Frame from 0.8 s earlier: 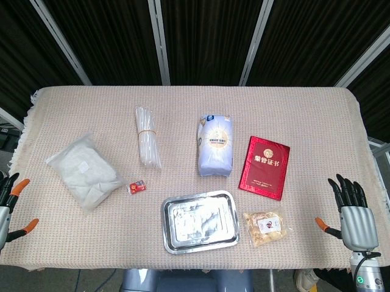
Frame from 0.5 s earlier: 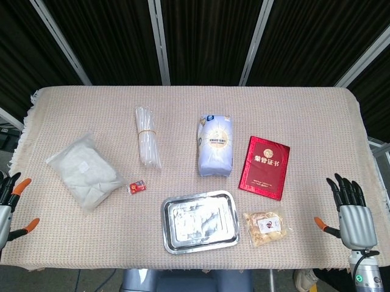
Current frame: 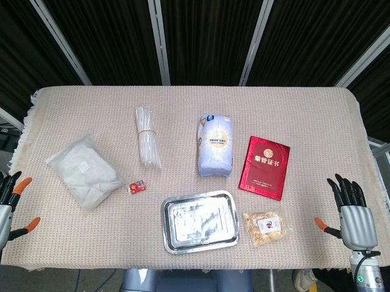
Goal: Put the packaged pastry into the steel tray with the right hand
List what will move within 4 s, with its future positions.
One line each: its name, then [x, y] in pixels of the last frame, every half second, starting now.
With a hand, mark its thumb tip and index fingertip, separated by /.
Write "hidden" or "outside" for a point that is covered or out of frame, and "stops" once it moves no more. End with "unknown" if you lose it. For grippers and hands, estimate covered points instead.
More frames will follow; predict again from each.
packaged pastry in clear wrapper: [266, 228] [266, 228] [266, 228] [266, 228] [267, 231] [257, 224] [217, 223] [192, 227] [187, 231]
left robot hand: [40, 218]/[31, 178] [40, 218]/[32, 178] [41, 215]/[34, 176] stops
right robot hand: [315, 218]/[327, 179] [306, 219]/[314, 179] [277, 232]/[268, 191] [269, 245]/[249, 207] [269, 245]/[253, 220] [257, 235]/[247, 217] [223, 231]/[210, 215] [207, 227]/[184, 201] [224, 215]/[205, 181]

